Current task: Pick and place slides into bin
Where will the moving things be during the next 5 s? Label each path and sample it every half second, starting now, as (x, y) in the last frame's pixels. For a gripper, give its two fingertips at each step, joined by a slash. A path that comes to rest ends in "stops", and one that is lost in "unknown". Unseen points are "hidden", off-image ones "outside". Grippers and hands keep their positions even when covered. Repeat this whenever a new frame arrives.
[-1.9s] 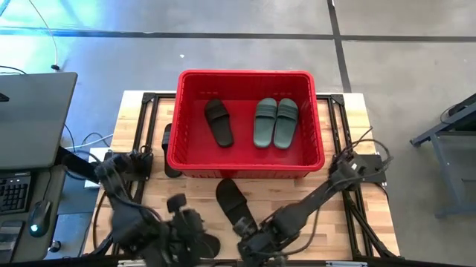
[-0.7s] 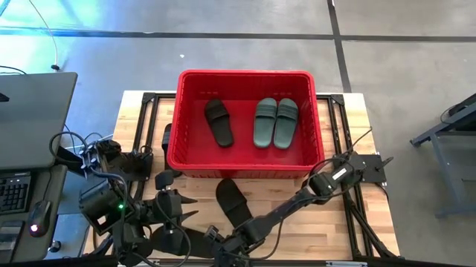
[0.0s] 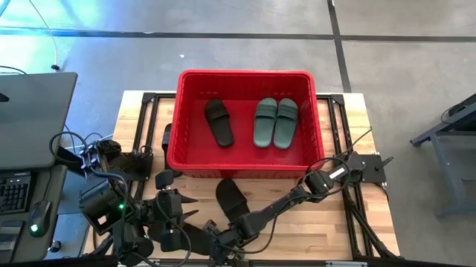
black slide with striped strap: (183, 237) (198, 237) (199, 238) (213, 197) (257, 225) (259, 232) (261, 240) (263, 248) (263, 248) (263, 244) (276, 214)
robot's left gripper: (198, 202)/(198, 210) (197, 203)/(198, 211) (193, 181)/(195, 188) (185, 162)/(187, 170) (185, 164)/(187, 172) (185, 167)/(187, 175) (186, 168)/(187, 177) (192, 182)/(193, 190) (195, 198)/(194, 207) (197, 203)/(196, 211) (196, 207)/(195, 215)
robot's right gripper: (215, 248)/(214, 247) (211, 255)/(211, 255) (209, 256)/(209, 256) (218, 210)/(218, 210) (237, 141)/(237, 140) (255, 206)/(255, 206) (293, 248)/(293, 248) outside outside (261, 260)/(261, 260) (263, 225)/(263, 225)

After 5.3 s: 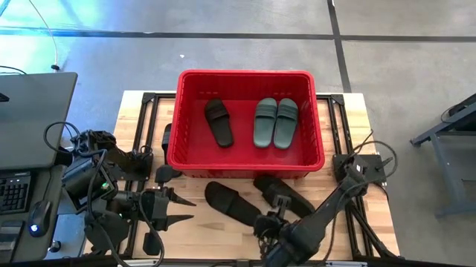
black slide with striped strap: (284, 197) (284, 197) (284, 197) (284, 197) (284, 197) (284, 196) (283, 199) (287, 198) (291, 135) (279, 113) (261, 108)
robot's left gripper: (196, 207)/(195, 215) (197, 206)/(195, 215) (201, 214)/(200, 223) (201, 216)/(200, 225) (201, 216)/(200, 225) (201, 216)/(200, 224) (202, 214)/(201, 223) (203, 210)/(203, 219) (205, 208)/(204, 216) (205, 203)/(205, 211) (205, 207)/(204, 216)
robot's right gripper: (263, 217)/(263, 217) (285, 251)/(285, 251) (279, 249)/(282, 237) (275, 225)/(284, 217) (277, 209)/(284, 204) (267, 198)/(274, 194) (266, 204)/(267, 204) (264, 211)/(264, 211) (278, 125)/(278, 125) (274, 102)/(274, 102) (236, 85)/(236, 85)

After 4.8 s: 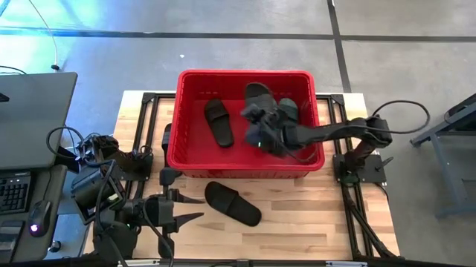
black slide with striped strap: (265, 112) (254, 103) (245, 104) (242, 108) (239, 112) (237, 117) (235, 123) (234, 130) stops
robot's left gripper: (205, 204)/(205, 213) (205, 205)/(205, 214) (205, 201)/(205, 210) (205, 202)/(206, 210) (205, 206)/(205, 215) (205, 210)/(205, 219) (205, 211)/(205, 220) (202, 217)/(200, 226) (201, 229)/(200, 237) (206, 243)/(205, 251) (202, 233)/(203, 240)
robot's right gripper: (253, 103)/(253, 103) (239, 85)/(239, 85) (234, 94)/(234, 94) (230, 105)/(233, 107) (233, 106)/(239, 107) (233, 116)/(239, 116) (226, 112)/(232, 111) (213, 117)/(217, 112) (206, 141)/(209, 134) (213, 177)/(214, 168) (241, 214)/(240, 204)

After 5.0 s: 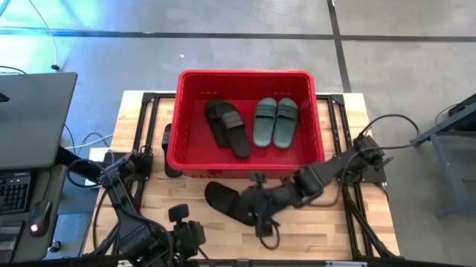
plain black slide: (233, 203) (233, 203) (233, 203) (231, 204) (221, 205) (218, 207) stops
robot's left gripper: (202, 233)/(203, 240) (214, 223)/(217, 229) (233, 210)/(236, 215) (232, 208)/(235, 212) (215, 207)/(218, 211) (218, 215)/(221, 220) (226, 203)/(227, 207) (224, 209)/(224, 211) (223, 210)/(223, 214) (220, 212)/(220, 220) (229, 199)/(228, 207)
robot's right gripper: (241, 214)/(240, 204) (273, 205)/(273, 196) (275, 207)/(275, 198) (282, 210)/(281, 201) (284, 208)/(283, 199) (285, 209)/(283, 200) (284, 209)/(283, 200) (283, 207)/(282, 198) (281, 209)/(280, 200) stops

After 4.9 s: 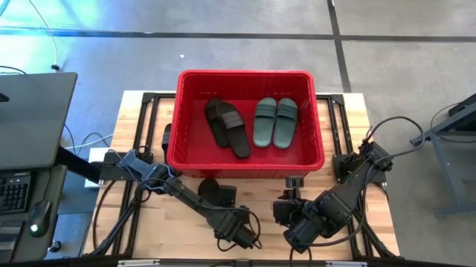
plain black slide: (216, 208) (216, 207) (218, 209) (223, 212) (228, 216) (235, 210) (243, 180) (232, 139) (216, 132) (211, 140) (213, 142)
robot's left gripper: (228, 201)/(227, 209) (221, 196)/(220, 204) (217, 191)/(216, 197) (216, 195)/(216, 195) (233, 206)/(233, 206) (240, 198)/(240, 198) (253, 158)/(253, 158) (233, 107)/(233, 107) (214, 112)/(214, 112) (213, 125)/(212, 131) (220, 119)/(218, 132)
robot's right gripper: (279, 208)/(278, 199) (278, 208)/(278, 199) (277, 207)/(278, 198) (276, 208)/(277, 199) (273, 206)/(274, 197) (288, 217)/(289, 208) (287, 218)/(290, 209) (286, 216)/(289, 207) stops

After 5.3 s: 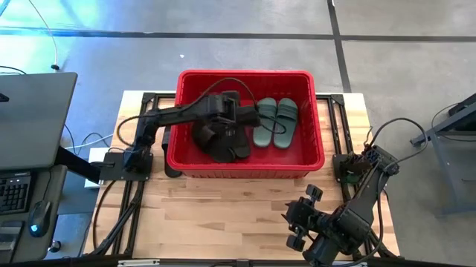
black slide with striped strap: (234, 130) (234, 130) (234, 130) (234, 130) (234, 130) (234, 130) (234, 130) (234, 130) (236, 131) (238, 139) (238, 148)
plain black slide: (213, 142) (213, 142) (213, 142) (213, 142) (213, 142) (213, 142) (213, 142) (214, 142) (216, 144) (218, 154) (219, 165)
black slide: (173, 151) (173, 151) (173, 151) (173, 151) (173, 151) (173, 151) (173, 151) (172, 152) (173, 166) (172, 190) (167, 202)
red plastic bin: (245, 123) (245, 123) (245, 123) (245, 123) (245, 123) (245, 123) (245, 123) (246, 123) (249, 124) (252, 131) (252, 139)
small dark slide: (219, 122) (219, 122) (219, 122) (219, 122) (219, 122) (219, 122) (219, 122) (219, 122) (221, 124) (221, 132) (220, 140)
green slide: (265, 122) (265, 122) (265, 122) (265, 122) (265, 122) (265, 122) (265, 122) (265, 122) (267, 123) (267, 128) (266, 134)
robot's left gripper: (236, 113)/(236, 125) (233, 158)/(231, 169) (197, 214)/(196, 226) (172, 206)/(174, 216) (175, 185)/(176, 194) (168, 173)/(169, 182) (168, 170)/(170, 179) (173, 172)/(174, 177) (174, 182)/(174, 183) (176, 217)/(176, 217) (165, 213)/(165, 213)
robot's right gripper: (282, 214)/(286, 206) (283, 212)/(287, 204) (280, 207)/(283, 198) (277, 201)/(280, 193) (274, 198)/(278, 190) (271, 194)/(275, 186) (268, 194)/(272, 186) (267, 198)/(271, 190) (268, 198)/(271, 190) (270, 202)/(273, 194) (267, 202)/(270, 193)

